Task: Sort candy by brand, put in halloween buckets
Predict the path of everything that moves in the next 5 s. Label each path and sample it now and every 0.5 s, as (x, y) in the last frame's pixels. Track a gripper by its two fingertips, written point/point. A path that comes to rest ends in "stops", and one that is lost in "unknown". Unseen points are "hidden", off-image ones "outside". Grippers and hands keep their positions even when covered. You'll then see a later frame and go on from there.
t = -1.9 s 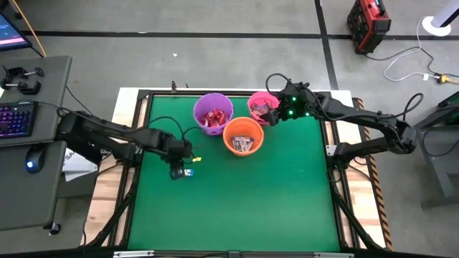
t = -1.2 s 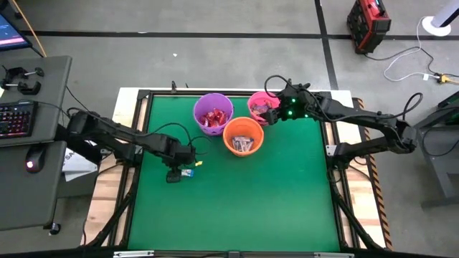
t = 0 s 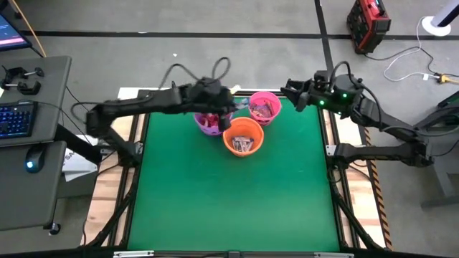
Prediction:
blue and white wrapped candy: (240, 105) (251, 130) (250, 133) (245, 142) (242, 146) stops
robot's left gripper: (236, 107)/(236, 108) (247, 131)/(247, 132) (245, 133)/(245, 135) (244, 127)/(245, 132) (239, 114)/(241, 121) (214, 114)/(215, 115) (192, 125)/(192, 125) (187, 128)/(187, 128) (188, 133)/(188, 133) stops
robot's right gripper: (281, 88)/(288, 82) (279, 92)/(287, 87) (279, 92)/(287, 87) (280, 94)/(288, 88) (280, 95)/(288, 89) (277, 104)/(282, 97) (278, 124)/(278, 123) (290, 135)/(290, 135) (294, 144)/(294, 144) (289, 139)/(289, 139) (288, 148)/(288, 148)

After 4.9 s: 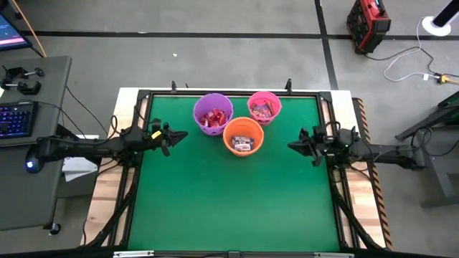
robot's left gripper: (188, 134)/(188, 134) (185, 140)/(185, 140) (179, 134)/(179, 134) (180, 135)/(180, 135) (180, 135)/(180, 135) (180, 135)/(180, 135) (180, 135)/(180, 135) (180, 135)/(180, 135) (180, 135)/(180, 135) (180, 151)/(180, 151) (180, 152)/(180, 152)
robot's right gripper: (289, 144)/(289, 144) (284, 155)/(284, 155) (286, 153)/(286, 153) (292, 150)/(292, 149) stops

